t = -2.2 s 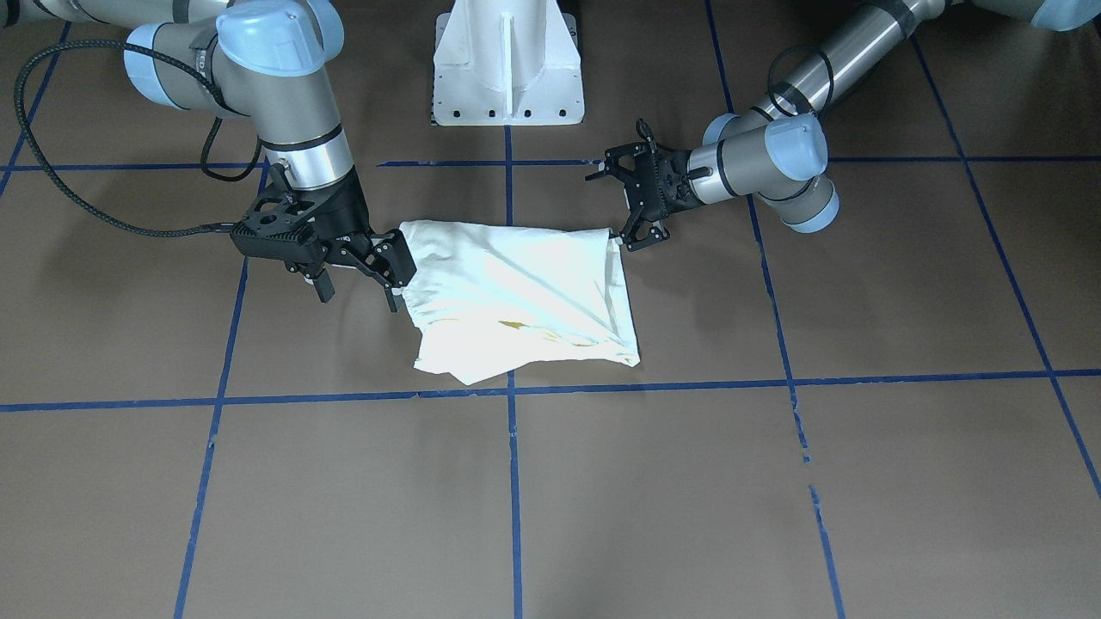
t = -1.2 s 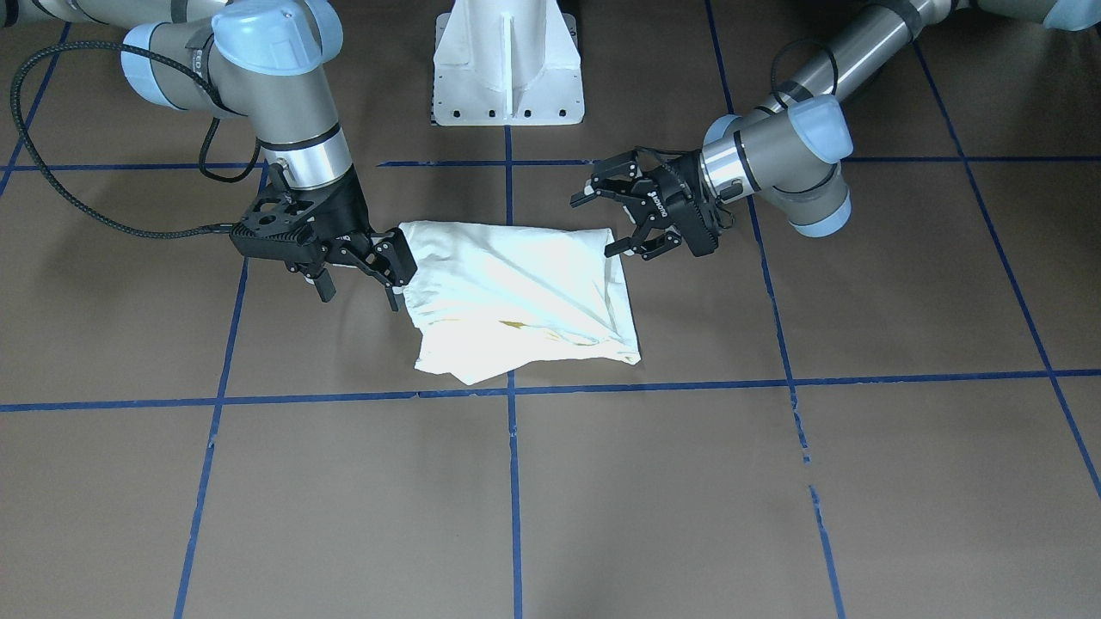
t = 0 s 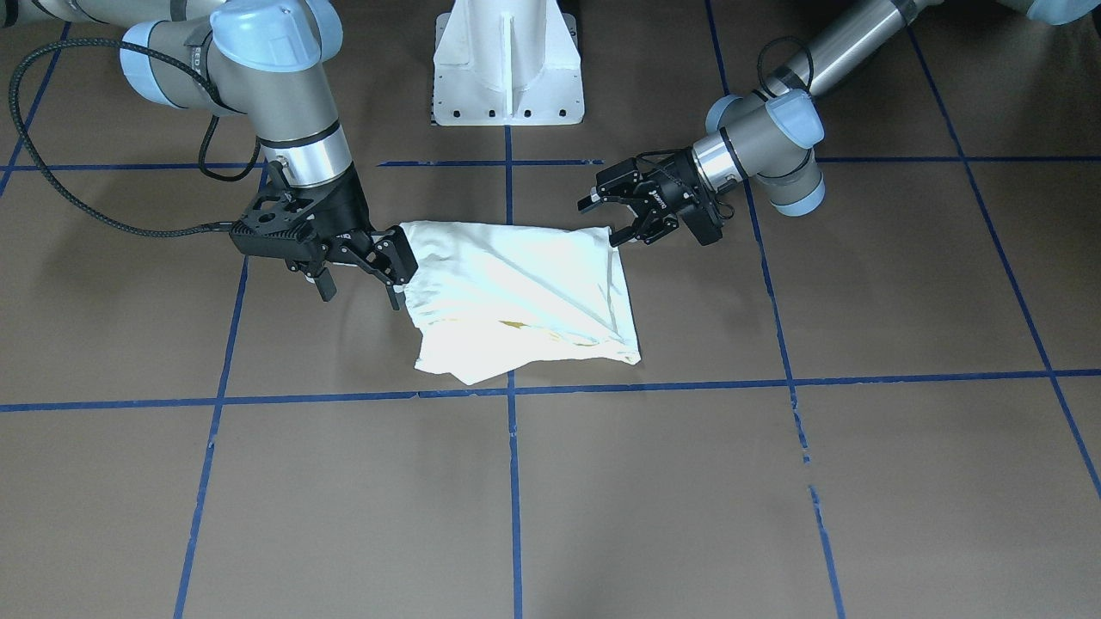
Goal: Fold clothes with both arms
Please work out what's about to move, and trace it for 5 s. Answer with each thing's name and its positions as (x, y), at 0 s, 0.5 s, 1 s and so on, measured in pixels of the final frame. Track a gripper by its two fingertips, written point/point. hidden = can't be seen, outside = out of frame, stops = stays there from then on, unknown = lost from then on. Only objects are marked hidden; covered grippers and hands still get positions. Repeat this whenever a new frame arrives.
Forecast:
robot's left gripper: (608, 242)/(579, 210) (627, 250)/(597, 215) (708, 273)/(678, 235) (717, 275)/(686, 237) (718, 276)/(687, 238) (718, 276)/(687, 237) (718, 276)/(687, 238) (717, 280)/(686, 242) (698, 324)/(660, 297) (654, 358)/(610, 335) (623, 350)/(586, 330)
robot's right gripper: (399, 307)/(335, 299) (422, 293)/(359, 288) (447, 299)/(400, 293) (461, 320)/(421, 312) (460, 317)/(428, 310) (444, 318)/(443, 318) (429, 347)/(429, 347) (438, 363)/(431, 361) (439, 380)/(380, 370) (397, 375)/(323, 369) (389, 370)/(315, 364)

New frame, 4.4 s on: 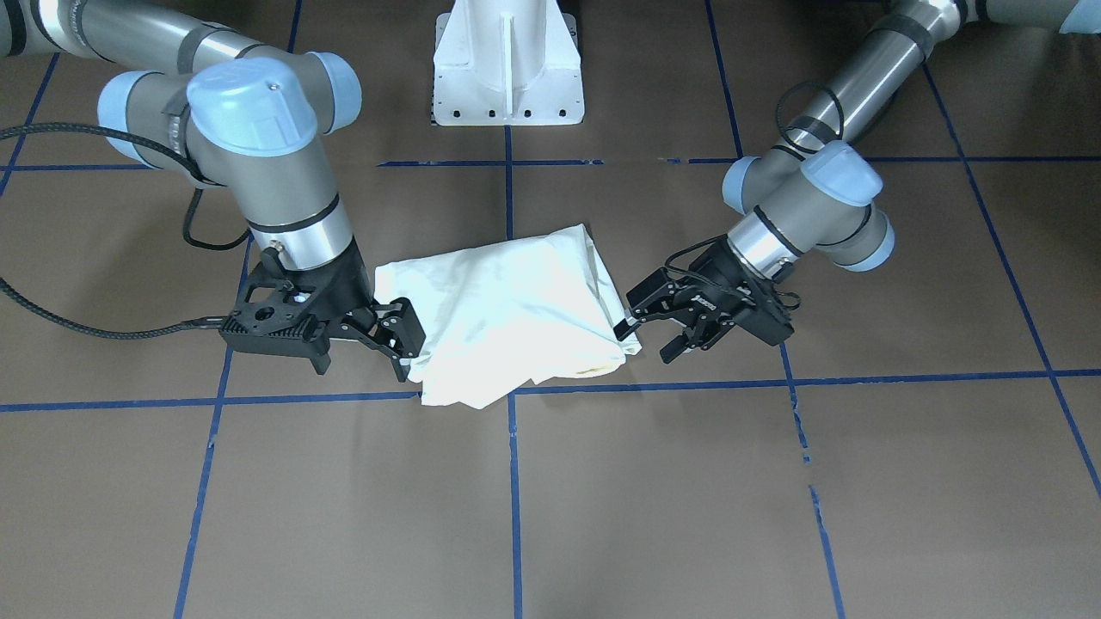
white folded garment: (507, 315) (507, 315) (507, 315) (519, 321) (526, 324) stops
robot's left gripper: (661, 359)/(617, 337) (628, 350)/(586, 327) (611, 350)/(594, 341) (627, 355)/(626, 355) (648, 362)/(647, 361) (727, 390)/(681, 368) (860, 381)/(795, 350) outside/(1011, 299) outside outside outside
robot's right gripper: (403, 377)/(329, 370) (390, 370)/(316, 365) (387, 369)/(313, 363) (377, 364)/(303, 359) (371, 364)/(298, 358) (348, 366)/(272, 362) (232, 378)/(145, 383) outside outside outside outside

